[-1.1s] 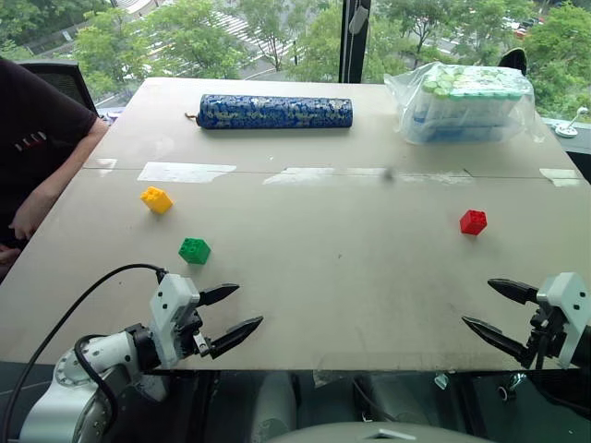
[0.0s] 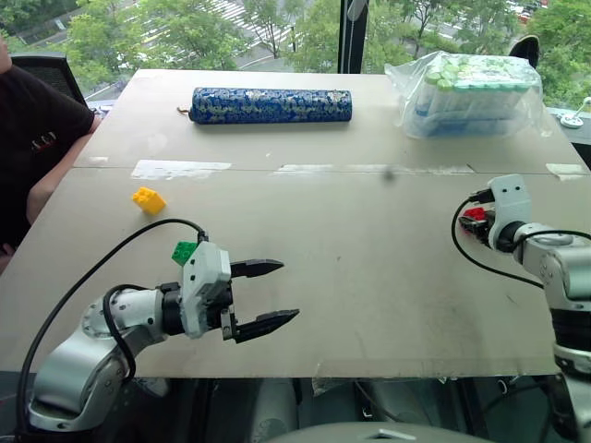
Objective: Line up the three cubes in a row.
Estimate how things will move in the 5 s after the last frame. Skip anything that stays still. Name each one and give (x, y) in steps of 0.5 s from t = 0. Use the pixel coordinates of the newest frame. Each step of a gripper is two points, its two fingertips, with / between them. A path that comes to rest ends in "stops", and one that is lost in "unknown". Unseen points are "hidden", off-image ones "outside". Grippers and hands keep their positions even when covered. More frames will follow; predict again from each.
red toy brick: (475, 221) (382, 227) (371, 231) (371, 231) (371, 231) (374, 231) (380, 231) stops
green toy brick: (187, 255) (186, 254) (190, 252) (190, 252) (190, 252) (201, 246) (268, 226) (319, 224) (326, 227) stops
yellow toy brick: (149, 200) (147, 202) (151, 199) (151, 199) (151, 199) (153, 198) (159, 194) (157, 195) (160, 194) stops
left gripper: (284, 265)/(299, 311) (272, 272)/(289, 319) (265, 271)/(283, 318) (243, 259)/(267, 298) (189, 241)/(227, 258) (196, 233)/(222, 238) (277, 216)/(286, 229) (333, 218)/(335, 234) (340, 219)/(341, 237) (328, 214)/(331, 240) (245, 197)/(264, 216)
right gripper: (475, 211)/(459, 219) (374, 219)/(371, 239) (363, 221)/(363, 243) (361, 222)/(361, 253) (358, 225)/(359, 275) (367, 228)/(365, 287) (400, 232)/(387, 286) (431, 242)/(409, 287) (439, 246)/(416, 289) (441, 247)/(418, 290) (422, 237)/(401, 281)

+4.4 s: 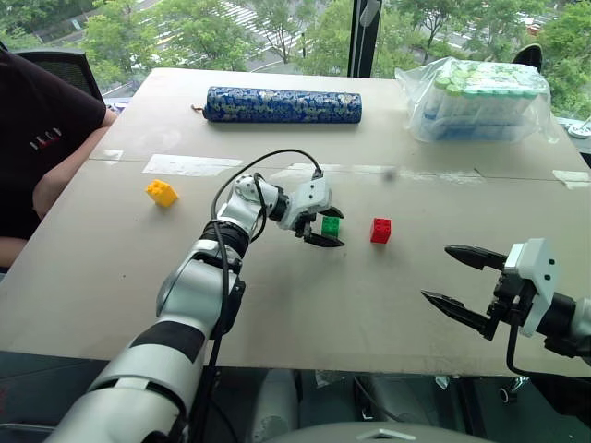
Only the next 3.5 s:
yellow toy brick: (162, 193) (162, 193) (162, 193) (162, 193) (220, 203) (281, 222) stops
left gripper: (344, 217)/(344, 245) (262, 200)/(277, 221) (179, 184)/(210, 198) (163, 184)/(186, 193) (222, 193)/(233, 207) (286, 209)/(290, 231) (286, 211)/(289, 234) (287, 213)/(288, 237)
right gripper: (444, 249)/(421, 292) (426, 239)/(405, 283) (407, 229)/(388, 274) (401, 228)/(381, 273) (412, 230)/(392, 276) (419, 232)/(397, 276) (422, 235)/(400, 279) (426, 238)/(403, 283)

